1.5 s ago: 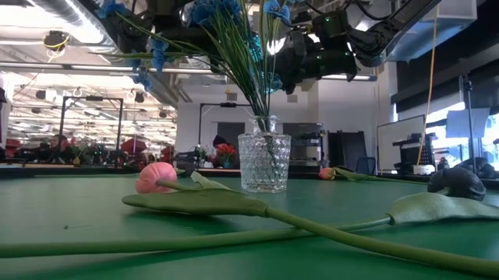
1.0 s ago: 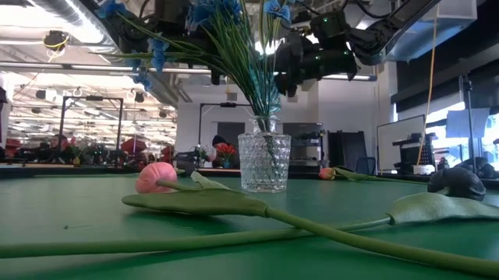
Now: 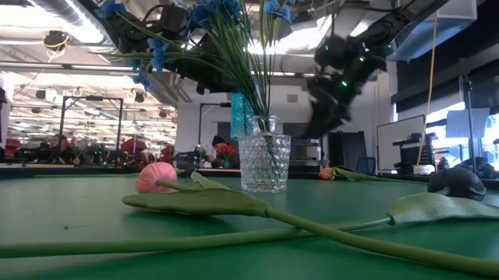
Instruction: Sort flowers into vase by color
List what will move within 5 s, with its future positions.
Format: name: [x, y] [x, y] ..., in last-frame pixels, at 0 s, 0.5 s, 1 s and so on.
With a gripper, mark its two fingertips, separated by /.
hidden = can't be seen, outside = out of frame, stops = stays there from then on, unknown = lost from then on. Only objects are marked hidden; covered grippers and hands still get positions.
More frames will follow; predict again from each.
coral pink tulip: [362, 176] [362, 176] [362, 176] [357, 169] [321, 121] [292, 35] [277, 18] [265, 22] [259, 22] [256, 20] [254, 20]
robot's left gripper: [243, 89]/[247, 86] [247, 89]/[249, 85] [249, 86]/[251, 82] [251, 84]/[253, 80] [251, 84]/[253, 80] [250, 85]/[252, 81] [253, 82]/[254, 77] [252, 83]/[253, 79] [250, 87]/[252, 82] stops
robot's right gripper: [306, 134]/[316, 138] [355, 168]/[366, 167] [374, 180]/[384, 177] [378, 182]/[379, 182] [317, 131]/[317, 131] [297, 11]/[297, 11] outside [258, 15]/[258, 15] outside [255, 13]/[255, 13] [256, 3]/[256, 3]

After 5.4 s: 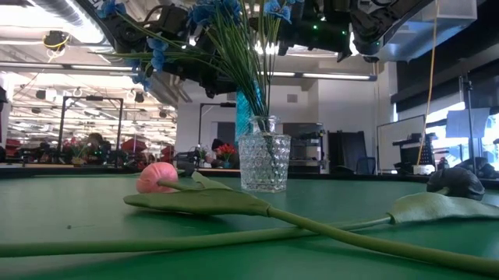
blue glass vase: [246, 108] [245, 104] [241, 100] [242, 96] [239, 101] [238, 103] [237, 104] [236, 106] stops
coral pink tulip: [252, 25] [249, 33] [246, 40] [246, 42] [244, 49] [242, 51] [242, 52] [241, 53] stops
light pink tulip: [273, 212] [273, 212] [273, 212] [273, 212] [273, 212] [273, 212] [273, 212] [273, 212] [273, 212] [272, 209] [263, 201]
black tulip: [324, 226] [324, 226] [324, 226] [324, 226] [324, 226] [324, 226] [324, 226] [324, 226] [324, 226] [322, 221] [348, 214]
robot's left gripper: [251, 86]/[252, 81] [248, 75]/[249, 70] [244, 73]/[246, 68] [244, 72]/[245, 67] [241, 78]/[243, 74] [239, 81]/[241, 77] [239, 82]/[241, 77] [237, 85]/[239, 80] stops
robot's right gripper: [250, 22]/[250, 22] [244, 37]/[244, 37] [246, 66]/[246, 66] [245, 59]/[247, 66] [282, 23]/[281, 40] outside outside/[371, 11] [351, 38]/[318, 107] [297, 189]/[286, 202] [290, 234]/[286, 225] [308, 228]/[307, 226]

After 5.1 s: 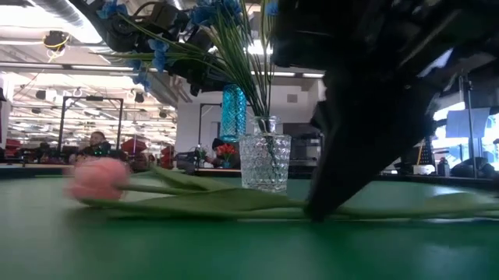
blue glass vase: [233, 108] [233, 108] [233, 108] [233, 108] [232, 110] [232, 110] [232, 110] [236, 105] [243, 91] stops
coral pink tulip: [239, 56] [239, 56] [239, 56] [239, 56] [237, 58] [237, 58] [237, 58] [238, 53] [236, 40] stops
light pink tulip: [261, 199] [265, 186] [272, 194] [277, 201] [277, 200] [288, 40] hidden hidden hidden [248, 6] [245, 11]
black tulip: [355, 212] [358, 200] [363, 209] [366, 216] stops
robot's left gripper: [235, 87]/[238, 83] [235, 88]/[238, 83] [235, 88]/[238, 83] [235, 88]/[238, 83] [235, 90]/[237, 85] [234, 91]/[237, 86] [234, 91]/[236, 86] [239, 83]/[240, 78] [243, 72]/[244, 67] [244, 66]/[245, 61] [244, 67]/[245, 63]
robot's right gripper: [317, 220]/[317, 220] [319, 184]/[318, 184] [367, 203]/[353, 202] [275, 197]/[279, 200] [275, 208]/[275, 208] [279, 49]/[279, 50] outside outside outside outside outside

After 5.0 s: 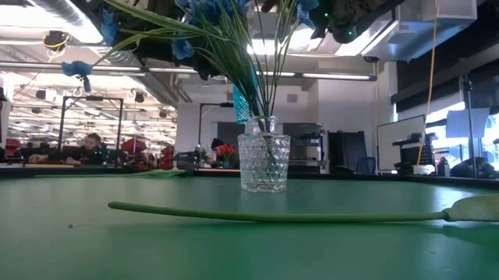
blue glass vase: [246, 89] [241, 99] [241, 99] [236, 96] [235, 96] [235, 97] [235, 98] [236, 96] [237, 94] [235, 86] [232, 89]
light pink tulip: [245, 11] [243, 14] [242, 14] [240, 12] [239, 12] [239, 12] [239, 12] [239, 11] [239, 11] [237, 15] [235, 16]
robot's left gripper: [244, 67]/[245, 63] [241, 77]/[243, 74] [242, 75]/[244, 72] [238, 73]/[239, 70] [238, 74]/[239, 70] [238, 74]/[239, 70] [237, 75]/[239, 72] [237, 76]/[238, 72] [239, 69]/[239, 65] [237, 56]/[234, 50] [234, 63]/[231, 57]

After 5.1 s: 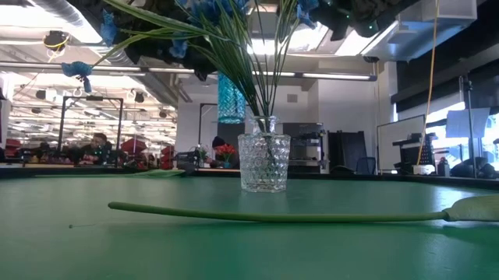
blue glass vase: [231, 89] [234, 85] [233, 89] [227, 101] [234, 118] [242, 146] [247, 151] [245, 151] [237, 150] [234, 150] [231, 150]
coral pink tulip: [232, 37] [233, 33] [233, 37] [235, 49] [243, 67] [250, 98] [254, 105] [254, 105] [244, 104] [242, 104] [240, 104]
light pink tulip: [235, 16] [235, 22] [235, 28] [233, 41] [238, 60] [244, 89] [247, 96] [246, 96] [237, 95] [234, 95] [231, 95]
robot's left gripper: [234, 62]/[232, 56] [236, 58]/[233, 52] [235, 65]/[234, 60] [231, 76]/[232, 71] [233, 97]/[235, 94] [245, 123]/[247, 121] [249, 131]/[253, 130] [246, 133]/[254, 133] [235, 131]/[242, 130] [234, 129]/[242, 128] [223, 130]/[234, 129]
robot's right gripper: outside outside [239, 24]/[239, 26] [252, 27]/[249, 37] [284, 14]/[282, 24] [296, 20]/[296, 28] stops

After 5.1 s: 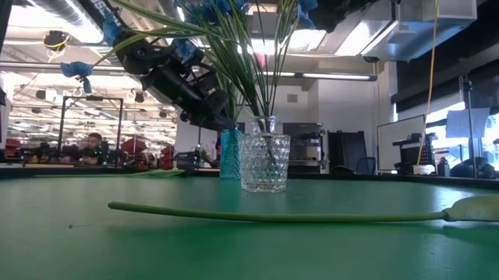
robot's left gripper: [221, 131]/[234, 130] [216, 131]/[230, 131] [214, 125]/[226, 124] [199, 131]/[210, 130] [174, 118]/[185, 115] [137, 146]/[155, 146] [116, 160]/[133, 164] [107, 162]/[113, 175] [106, 173]/[115, 178] [112, 175]/[120, 176] [114, 177]/[115, 178]
robot's right gripper: [296, 19]/[296, 27] [296, 19]/[296, 27] [297, 19]/[296, 27] [297, 21]/[296, 28] [296, 19]/[296, 27] [296, 18]/[296, 27] [297, 16]/[295, 25] [298, 14]/[296, 24] [299, 14]/[296, 23] [299, 14]/[295, 23] [301, 10]/[296, 21]

